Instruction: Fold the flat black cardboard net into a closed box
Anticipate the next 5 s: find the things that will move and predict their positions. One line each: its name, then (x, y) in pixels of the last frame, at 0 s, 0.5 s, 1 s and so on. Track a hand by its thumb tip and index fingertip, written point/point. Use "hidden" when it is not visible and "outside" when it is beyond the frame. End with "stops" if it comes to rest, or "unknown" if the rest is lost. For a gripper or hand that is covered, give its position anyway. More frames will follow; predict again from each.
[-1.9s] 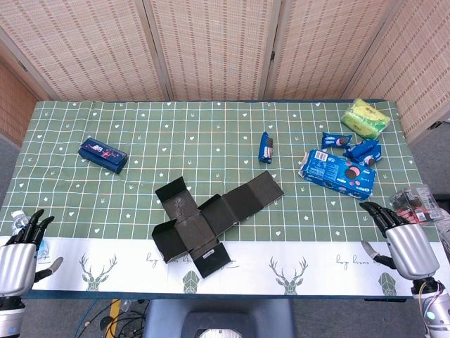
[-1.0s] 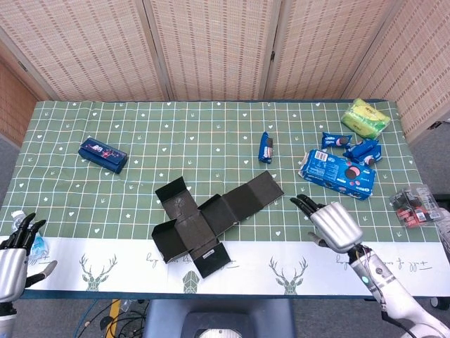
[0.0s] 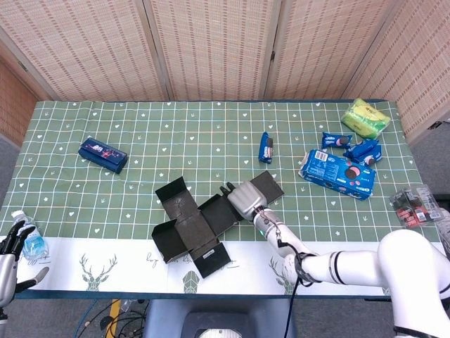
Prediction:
black cardboard box net: (209, 221) (208, 222) (207, 222) (207, 222) (209, 220) (215, 218) (221, 218) (220, 218) (218, 218) (216, 218) (215, 220)
left robot hand: (49, 268)/(35, 227) (50, 268)/(37, 227) (47, 268)/(34, 228) (50, 268)/(37, 228) (65, 257)/(60, 221) (110, 235)/(119, 202) (149, 239)/(163, 200) (176, 240)/(186, 197) (189, 242)/(192, 195) (194, 247)/(194, 200) (198, 244)/(197, 198)
right robot hand: (240, 218)/(220, 188) (238, 220)/(218, 192) (238, 220)/(219, 194) (237, 220)/(220, 193) (239, 220)/(221, 192) (249, 221)/(232, 190) (255, 223)/(238, 190) (251, 224)/(233, 192) (242, 223)/(220, 193) (236, 223)/(214, 195) (233, 225)/(209, 200)

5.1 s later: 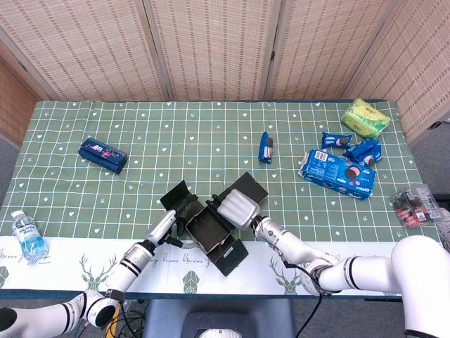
black cardboard box net: (214, 220) (211, 224) (210, 228) (210, 225) (203, 224) (187, 216) (177, 206) (181, 207) (184, 211) (188, 216) (190, 219)
left robot hand: (199, 244)/(198, 197) (201, 254)/(199, 208) (203, 259)/(197, 216) (202, 260)/(195, 220) (194, 257)/(189, 218) (178, 249)/(170, 211) (168, 237)/(159, 201) (170, 239)/(163, 201) (177, 246)/(171, 208) (180, 255)/(177, 215) (181, 258)/(181, 218)
right robot hand: (232, 225)/(207, 201) (227, 228)/(201, 205) (222, 230)/(200, 210) (226, 228)/(203, 205) (240, 217)/(218, 191) (261, 221)/(245, 190) (250, 234)/(235, 195) (230, 238)/(209, 195) (215, 238)/(188, 202) (204, 244)/(176, 218) (201, 250)/(181, 235)

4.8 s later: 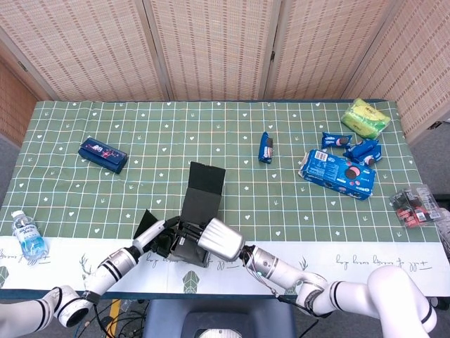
black cardboard box net: (190, 219) (191, 218) (193, 219) (194, 219) (195, 218) (200, 218) (199, 220) (199, 217) stops
left robot hand: (180, 258)/(180, 218) (183, 258)/(181, 218) (186, 259)/(184, 219) (186, 260)/(184, 218) (187, 261)/(184, 217) (188, 260)/(190, 215) (189, 259)/(190, 214) (185, 261)/(186, 215) (173, 261)/(174, 212) (164, 260)/(163, 209) (155, 258)/(153, 206)
right robot hand: (200, 248)/(176, 231) (202, 254)/(190, 240) (205, 254)/(195, 242) (206, 257)/(196, 245) (207, 259)/(197, 250) (206, 260)/(195, 248) (209, 255)/(193, 239) (228, 247)/(206, 226) (243, 260)/(229, 222) (232, 276)/(231, 227) (212, 261)/(225, 218)

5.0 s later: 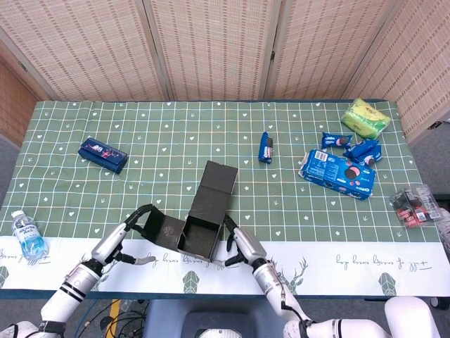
black cardboard box net: (199, 215) (196, 212) (191, 211) (187, 205) (186, 204) (185, 201) (194, 192) (202, 197) (209, 201) stops
left robot hand: (155, 258)/(153, 206) (153, 260)/(151, 207) (151, 260)/(149, 207) (151, 262)/(148, 209) (150, 264)/(146, 212) (146, 258)/(142, 205) (125, 243)/(110, 195) (148, 241)/(135, 192) (168, 239)/(157, 188) (173, 238)/(164, 186) (183, 238)/(183, 198)
right robot hand: (212, 261)/(225, 218) (209, 261)/(221, 217) (199, 260)/(214, 218) (201, 247)/(211, 205) (202, 250)/(210, 206) (198, 242)/(208, 204) (205, 235)/(221, 199) (212, 242)/(229, 206) (217, 248)/(236, 211) (217, 250)/(233, 212) (215, 251)/(229, 213)

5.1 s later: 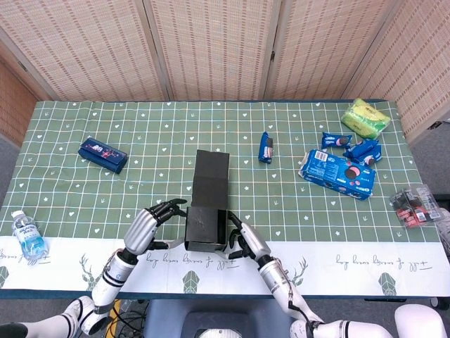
black cardboard box net: (209, 203) (210, 207) (210, 209) (210, 209) (208, 210) (206, 212) (201, 212) stops
left robot hand: (185, 239)/(187, 201) (191, 245)/(198, 216) (194, 250)/(204, 225) (195, 251)/(205, 229) (196, 252)/(206, 233) (196, 254)/(206, 235) (192, 259)/(202, 236) (193, 263)/(202, 239) (194, 261)/(200, 242) (193, 261)/(200, 242) (190, 260)/(200, 241)
right robot hand: (215, 251)/(228, 213) (218, 254)/(228, 216) (219, 255)/(228, 218) (219, 256)/(228, 218) (220, 256)/(227, 218) (221, 257)/(225, 217) (219, 256)/(219, 217) stops

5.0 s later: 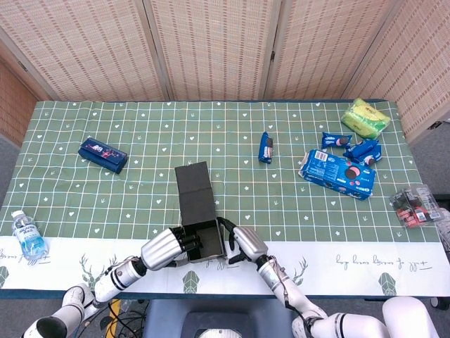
black cardboard box net: (200, 213) (201, 211) (203, 218) (212, 220) (212, 219) (212, 219) (212, 219) (212, 218) (212, 217) (209, 213) (214, 215)
left robot hand: (190, 260)/(200, 241) (179, 251)/(195, 225) (166, 246)/(174, 206) (159, 259)/(157, 210) (170, 276)/(171, 225) (190, 271)/(187, 223) (201, 270)/(193, 224) (204, 268)/(195, 223) (204, 265)/(195, 225) (197, 265)/(190, 222) (197, 273)/(193, 224)
right robot hand: (217, 258)/(217, 218) (218, 258)/(219, 218) (222, 263)/(221, 222) (250, 262)/(247, 213) (267, 235)/(269, 178) (273, 235)/(278, 177) (282, 235)/(288, 178) (283, 235)/(290, 179) (281, 237)/(287, 184) (266, 244)/(263, 198) (252, 239)/(239, 201)

